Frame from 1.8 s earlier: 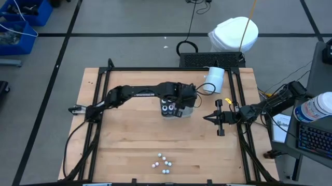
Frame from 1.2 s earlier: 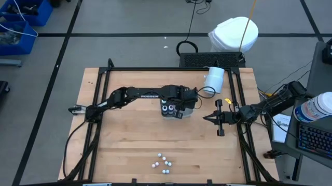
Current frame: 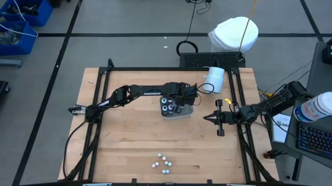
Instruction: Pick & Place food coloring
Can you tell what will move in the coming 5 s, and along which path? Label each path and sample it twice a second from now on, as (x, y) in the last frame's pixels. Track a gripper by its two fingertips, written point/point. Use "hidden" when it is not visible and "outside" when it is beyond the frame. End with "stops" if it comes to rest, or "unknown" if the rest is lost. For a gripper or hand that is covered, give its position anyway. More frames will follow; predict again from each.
robot's left gripper: (184, 97)/(183, 100) (184, 99)/(183, 101) (185, 99)/(184, 101) (185, 99)/(184, 101) (185, 98)/(184, 102) (188, 90)/(187, 96) (147, 101)/(147, 101) (137, 124)/(137, 124) (134, 122)/(134, 123) (134, 123)/(134, 124) (136, 124)/(136, 125)
robot's right gripper: (203, 118)/(203, 118) (203, 118)/(203, 118) (203, 118)/(203, 118) (203, 118)/(203, 118) (203, 118)/(203, 118) (203, 118)/(203, 118) (203, 118)/(203, 118) (203, 118)/(203, 118) (202, 119)/(202, 119) (198, 121)/(198, 121) (179, 134)/(179, 134)

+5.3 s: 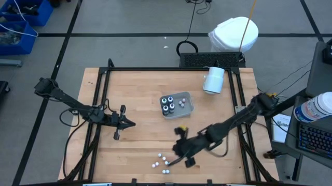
robot's right gripper: (173, 149)/(173, 149) (153, 152)/(153, 152) (155, 158)/(154, 155) (159, 155)/(157, 149) (157, 158)/(155, 152) (159, 157)/(158, 151) (160, 157)/(159, 151) (159, 156)/(158, 153) (160, 151)/(159, 149) (173, 114)/(173, 111) (186, 101)/(187, 99)

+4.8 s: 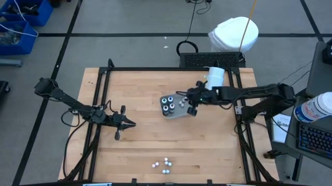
robot's left gripper: (137, 125)/(136, 126) (137, 123)/(137, 125) (137, 123)/(137, 125) (137, 123)/(137, 125) (137, 123)/(137, 125) (137, 123)/(137, 125) (137, 123)/(137, 125) (137, 123)/(137, 125) (137, 123)/(137, 125) (142, 130)/(142, 130) (150, 165)/(150, 166)
robot's right gripper: (185, 99)/(185, 97) (185, 104)/(186, 102) (184, 104)/(184, 103) (184, 106)/(185, 104) (184, 106)/(185, 103) (185, 105)/(186, 102) (184, 100)/(185, 97) (203, 107)/(203, 107) (206, 112)/(206, 112) stops

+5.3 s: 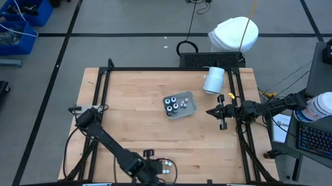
robot's left gripper: (157, 168)/(157, 174) (154, 161)/(155, 170) (154, 164)/(155, 173) (155, 163)/(155, 172) (154, 164)/(154, 173) (153, 168)/(153, 171) (152, 162)/(152, 164) (180, 120)/(180, 122) (191, 100)/(191, 102) (187, 103)/(187, 105) (187, 109)/(186, 111)

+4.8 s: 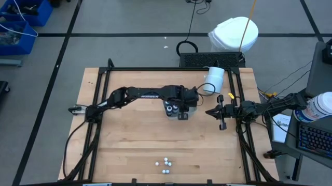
robot's left gripper: (188, 106)/(188, 108) (186, 109)/(186, 111) (184, 110)/(184, 113) (185, 108)/(184, 114) (167, 97)/(167, 105) (130, 101)/(130, 102) (133, 116)/(133, 116) (121, 118)/(121, 118) (127, 114)/(127, 114) (129, 112)/(129, 112) (130, 113)/(130, 113)
robot's right gripper: (205, 112)/(205, 112) (205, 112)/(205, 112) (205, 112)/(205, 112) (205, 112)/(205, 112) (205, 112)/(205, 112) (205, 113)/(205, 113) (205, 113)/(205, 113) (205, 116)/(205, 116) (204, 116)/(204, 116) (194, 122)/(194, 122) (173, 151)/(173, 151)

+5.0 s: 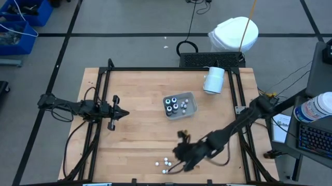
robot's right gripper: (173, 151)/(173, 151) (159, 160)/(159, 160) (153, 168)/(152, 162) (157, 167)/(156, 161) (156, 168)/(154, 161) (156, 168)/(154, 161) (156, 167)/(155, 163) (156, 156)/(156, 155) (181, 110)/(181, 109) (187, 103)/(187, 102) (186, 105)/(186, 104)

